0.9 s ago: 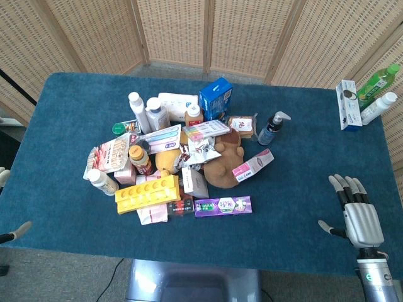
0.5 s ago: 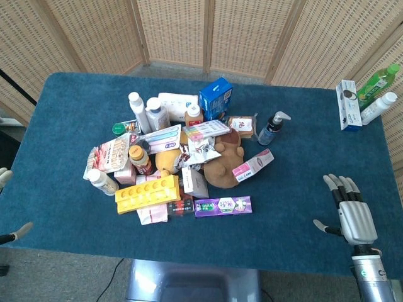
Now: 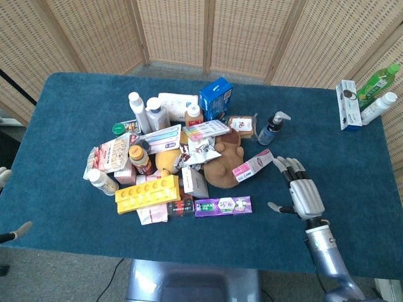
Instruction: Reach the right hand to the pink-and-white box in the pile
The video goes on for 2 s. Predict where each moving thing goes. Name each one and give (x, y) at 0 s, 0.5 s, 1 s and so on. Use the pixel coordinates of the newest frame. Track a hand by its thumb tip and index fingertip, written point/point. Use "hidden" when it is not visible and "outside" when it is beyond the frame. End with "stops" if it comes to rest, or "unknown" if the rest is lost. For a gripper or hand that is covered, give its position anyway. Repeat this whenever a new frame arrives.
pink-and-white box: (253, 165) (253, 165) (252, 169) (253, 172) (254, 174)
right robot hand: (269, 203)/(274, 160) (254, 191)/(257, 148) (247, 187)/(248, 157) (243, 184)/(245, 162) (242, 182)/(247, 164)

